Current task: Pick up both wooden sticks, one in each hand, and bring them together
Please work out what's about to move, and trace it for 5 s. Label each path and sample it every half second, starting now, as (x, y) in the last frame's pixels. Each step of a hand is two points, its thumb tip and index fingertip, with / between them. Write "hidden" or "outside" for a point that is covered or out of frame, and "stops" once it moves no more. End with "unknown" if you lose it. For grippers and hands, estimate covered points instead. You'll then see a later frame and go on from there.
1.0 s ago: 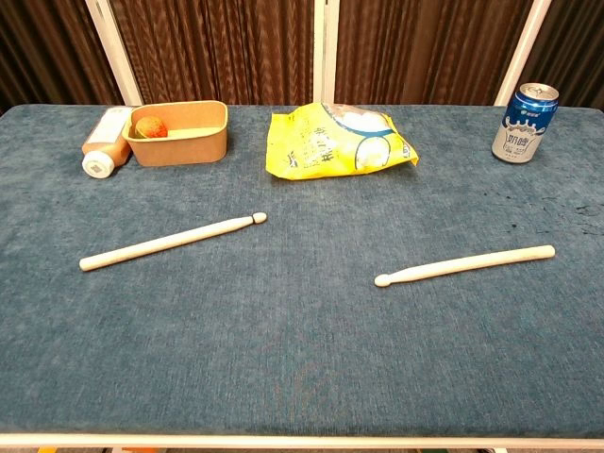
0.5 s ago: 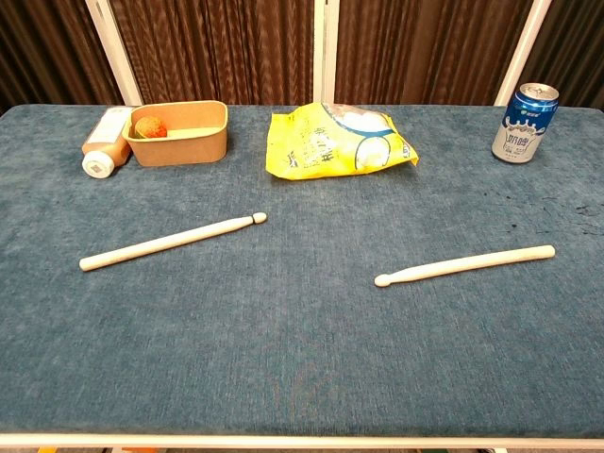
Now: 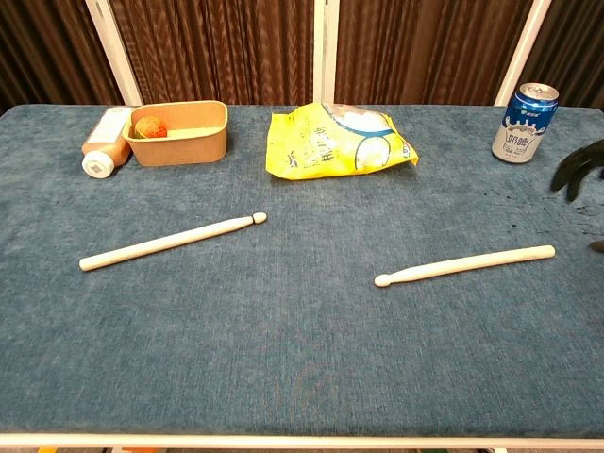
wooden drumstick with black ring: (174, 242) (174, 242) (174, 242) (174, 242) (174, 242) (174, 242) (174, 242) (174, 242) (172, 241) (180, 208) (237, 131)
plain wooden drumstick: (466, 264) (466, 264) (466, 264) (471, 243) (508, 145) (568, 67) (570, 88) (572, 98) (570, 104) (550, 117) (452, 108)
left robot hand: outside outside outside outside outside (102, 225)/(122, 183) (126, 258)/(143, 223) (129, 263)/(140, 238) (126, 262)/(135, 242) (136, 237)/(141, 217) (186, 178)/(189, 156)
right robot hand: (591, 245)/(554, 189) (524, 267)/(506, 239) (517, 267)/(506, 249) (523, 247)/(512, 231) (562, 177)/(542, 157) outside outside outside outside (599, 160)/(598, 141) (507, 166)/(505, 145)

